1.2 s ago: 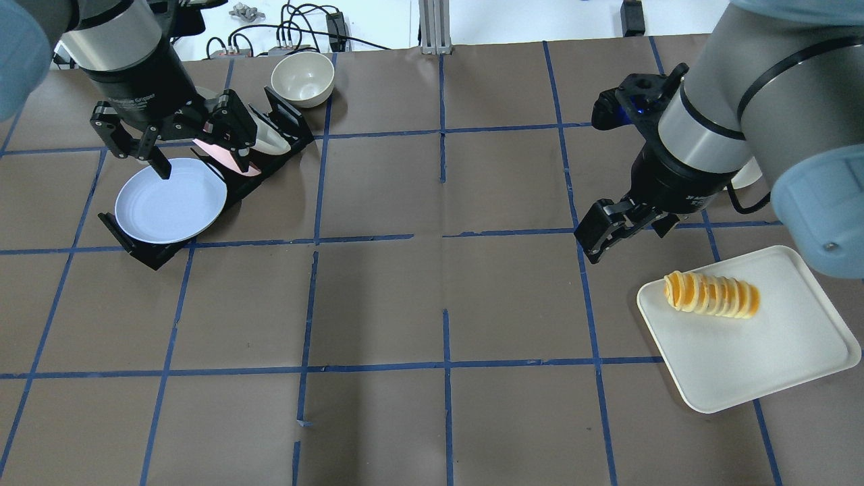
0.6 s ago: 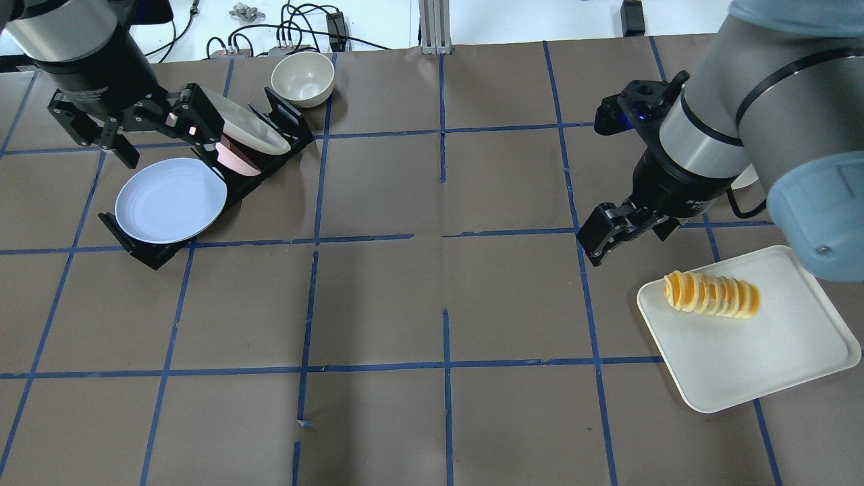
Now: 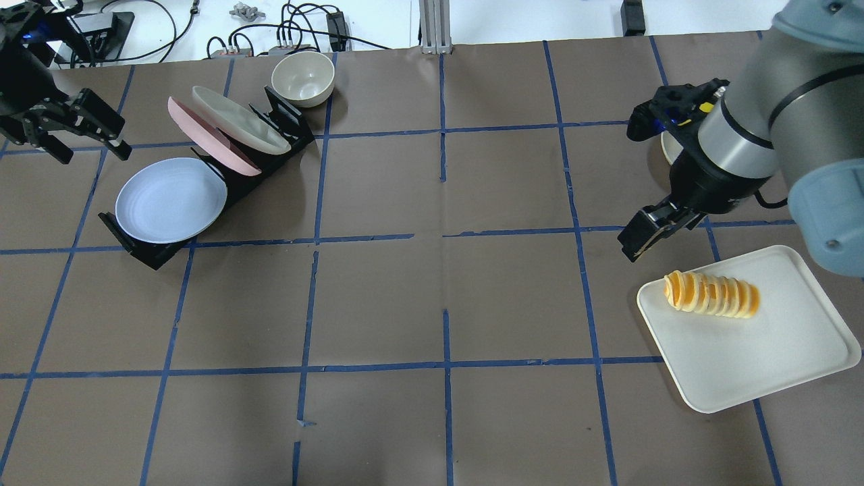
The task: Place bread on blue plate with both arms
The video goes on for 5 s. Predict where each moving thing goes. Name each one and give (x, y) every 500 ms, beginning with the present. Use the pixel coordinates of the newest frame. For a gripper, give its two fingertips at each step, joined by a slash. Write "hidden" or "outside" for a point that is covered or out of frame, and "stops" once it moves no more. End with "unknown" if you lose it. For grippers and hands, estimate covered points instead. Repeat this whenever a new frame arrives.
blue plate: (170, 200) (170, 200) (170, 200) (170, 200) (170, 201) (167, 202) (155, 198) (144, 194) (189, 191) (281, 195) (374, 197)
striped bread roll: (711, 294) (711, 294) (711, 294) (714, 295) (716, 289) (707, 274) (673, 262) (640, 251) stops
robot's left gripper: (72, 159)/(127, 156) (73, 170)/(111, 170) (98, 182)/(129, 179) (126, 194)/(152, 189) (137, 199)/(150, 196) (132, 187)/(136, 186) (125, 184)/(127, 183) (104, 184)/(106, 184) (125, 181)/(127, 180) (233, 184)/(236, 183) (355, 180)/(357, 179)
robot's right gripper: (630, 254)/(683, 226) (699, 285)/(740, 252) (704, 304)/(735, 267) (708, 306)/(735, 276) (721, 303)/(732, 295) (714, 269)/(722, 265) (666, 246)/(673, 244) (640, 253)/(652, 250) stops

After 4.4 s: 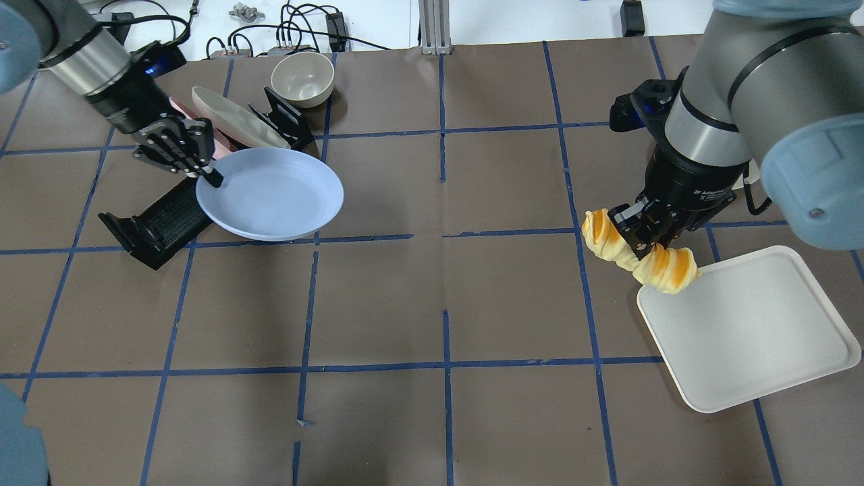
blue plate: (270, 194) (364, 197) (431, 202) (441, 214) stops
striped bread roll: (640, 251) (640, 251) (639, 252) (578, 230) (515, 207) (459, 188) (456, 193) (453, 199) stops
robot's left gripper: (217, 185)/(220, 184) (346, 179)/(349, 178) (384, 195)/(386, 195) (389, 204)/(404, 200) (340, 194)/(384, 182) (249, 173)/(306, 168) (203, 147)/(269, 146) (200, 145)/(267, 144) (186, 146)/(255, 143) (183, 145)/(252, 142) (178, 145)/(248, 142)
robot's right gripper: (639, 254)/(652, 250) (638, 255)/(652, 251) (637, 255)/(651, 251) (599, 234)/(613, 230) (510, 207)/(522, 203) (460, 188)/(472, 183) (440, 203)/(462, 193) (441, 186)/(485, 169) (536, 169)/(587, 152) (654, 195)/(720, 181) (652, 226)/(720, 211)

